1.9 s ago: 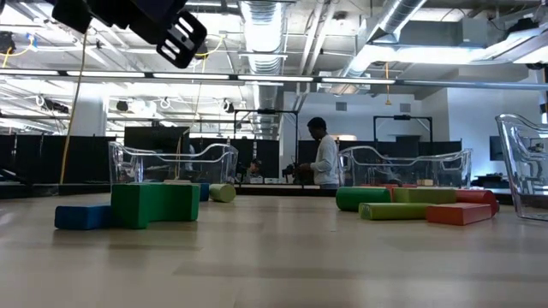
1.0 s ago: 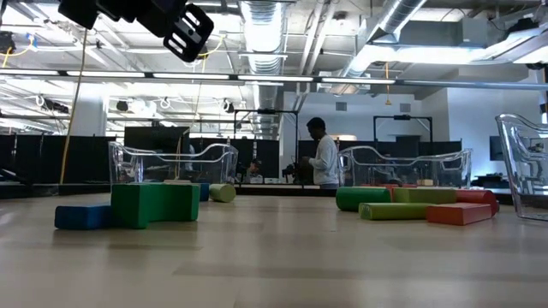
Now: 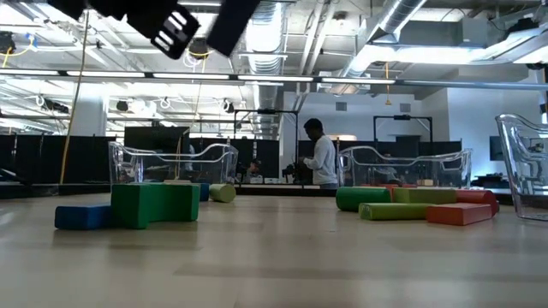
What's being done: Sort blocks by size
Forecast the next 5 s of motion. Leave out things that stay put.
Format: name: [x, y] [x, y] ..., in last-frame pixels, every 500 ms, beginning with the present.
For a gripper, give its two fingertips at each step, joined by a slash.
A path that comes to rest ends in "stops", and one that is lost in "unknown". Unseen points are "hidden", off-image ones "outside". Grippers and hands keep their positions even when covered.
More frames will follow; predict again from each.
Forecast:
dark blue rectangular block: [235, 17] [395, 24] [491, 27] hidden hidden hidden hidden hidden hidden hidden hidden
robot's left gripper: [164, 0]/outside [80, 88]/[51, 75] [37, 98]/[1, 85] [31, 122]/outside [29, 122]/outside [29, 122]/outside [41, 119]/[12, 113] [103, 44]/[84, 37] [102, 30]/[83, 21] stops
robot's right gripper: outside outside [539, 32]/[526, 41] outside outside outside outside outside [473, 55]/[459, 72] [424, 70]/[416, 83] [408, 60]/[400, 74]

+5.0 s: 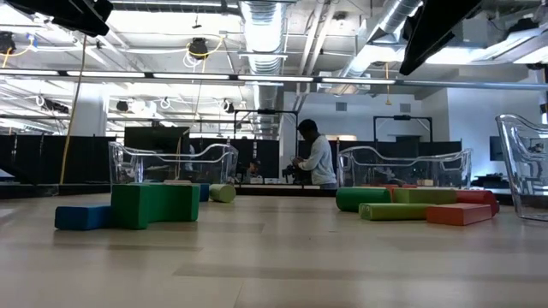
dark green cylinder: [363, 199] [363, 199] [363, 199] [363, 199] [363, 199] [363, 199] [363, 199] [356, 196] [316, 158] [247, 74] [215, 30]
robot's left gripper: [102, 30]/[83, 21] [102, 30]/[83, 21] [102, 30]/[83, 20] [102, 30]/[84, 19] [97, 54]/[79, 46] [101, 45]/[84, 35] [101, 45]/[84, 35] [117, 45]/[100, 44] [163, 53]/[148, 61] [176, 26]/[147, 43] [203, 4]/[178, 28]
robot's right gripper: [408, 60]/[400, 74] [389, 44]/[383, 63] [370, 77]/[368, 88] [361, 162]/[368, 161] [367, 188]/[375, 186] [365, 203]/[372, 200] [370, 215]/[375, 209] [367, 214]/[370, 210] [330, 177]/[334, 177] [237, 73]/[241, 90] [214, 30]/[217, 55]

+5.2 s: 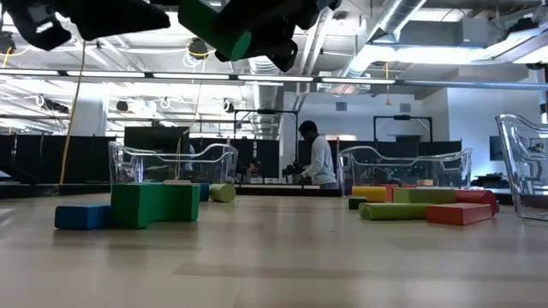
dark green cylinder: [214, 28] [204, 18] [199, 20] [198, 30] [196, 34] [195, 26] [194, 18] [192, 17] [189, 21] [185, 48] [179, 68]
robot's left gripper: outside/[169, 22] outside/[169, 12] [220, 4]/[193, 25] [201, 5]/[180, 17] [202, 18]/[183, 31] [209, 23]/[185, 43] [205, 6]/[190, 22] outside/[183, 18] [200, 1]/[186, 14] [197, 40]/[186, 51] [184, 69]/[181, 75]
robot's right gripper: [214, 30]/[217, 55] [202, 19]/[206, 45] [199, 18]/[202, 44] [205, 26]/[208, 51] [205, 28]/[208, 52] [201, 23]/[205, 48] [195, 11]/[199, 37] [195, 12]/[199, 38] [195, 12]/[199, 39] [233, 76]/[240, 98] [259, 99]/[263, 118]

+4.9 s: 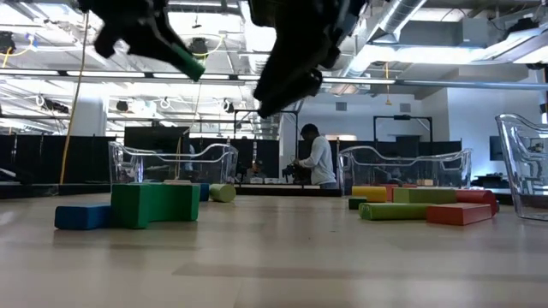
dark green cylinder: [181, 58] [175, 108] [166, 155] [171, 173] [173, 179] stops
robot's left gripper: [188, 59]/[184, 65] [176, 108]/[176, 112] [166, 153]/[168, 156] [164, 160]/[167, 163] [168, 132]/[173, 134] [173, 83]/[169, 75] [132, 90]/[109, 74] [71, 115]/[20, 99] outside outside outside
robot's right gripper: [256, 98]/[260, 117] [265, 91]/[267, 112] [275, 78]/[273, 104] [277, 75]/[274, 103] [277, 75]/[274, 102] [277, 75]/[274, 102] [284, 79]/[279, 106] [285, 78]/[280, 105] [286, 79]/[281, 105] [290, 82]/[282, 107] [290, 82]/[281, 106]

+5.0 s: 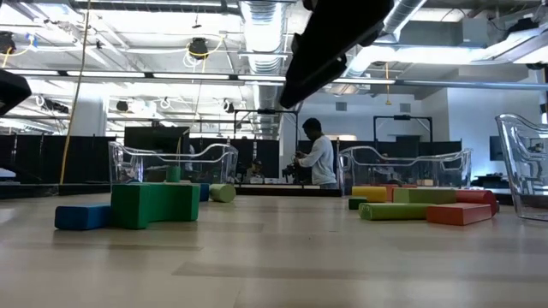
red arch block: hidden hidden hidden hidden hidden hidden hidden [28, 150] [122, 43] [183, 33] [197, 32]
robot's left gripper: outside outside outside outside outside outside outside [6, 139]/outside [122, 34]/[98, 27] [182, 58]/[168, 51] [186, 41]/[170, 30]
robot's right gripper: [290, 82]/[281, 106] [283, 75]/[275, 101] [283, 74]/[276, 101] [282, 65]/[274, 96] [281, 64]/[274, 95] [278, 62]/[272, 93] [275, 58]/[270, 91] [276, 59]/[271, 92] [248, 24]/[236, 35] [258, 51]/[250, 26] [240, 46]/[236, 20]

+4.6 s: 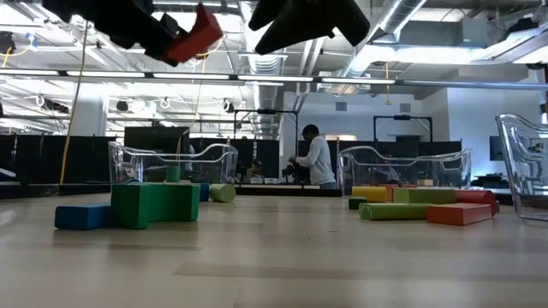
red arch block: [193, 36] [198, 31] [203, 26] [208, 21] [209, 21] [210, 21] [242, 46] [294, 102] [325, 115] [350, 108] [384, 140]
robot's left gripper: [186, 51]/[171, 43] [183, 44]/[166, 33] [193, 41]/[175, 29] [204, 40]/[186, 27] [202, 37]/[185, 23] [206, 39]/[185, 21] [203, 46]/[181, 29] [158, 72]/[137, 57] [150, 78]/[123, 64] [150, 98]/[117, 85] [160, 100]/[128, 88]
robot's right gripper: [258, 54]/[250, 28] [234, 38]/[230, 12] [222, 30]/[214, 2] [217, 24]/outside [216, 20]/[211, 4] [219, 22]/[216, 6] [254, 56]/[249, 41] [302, 110]/[297, 98] [325, 123]/[324, 114] [351, 109]/[355, 105] [389, 138]/[394, 136]

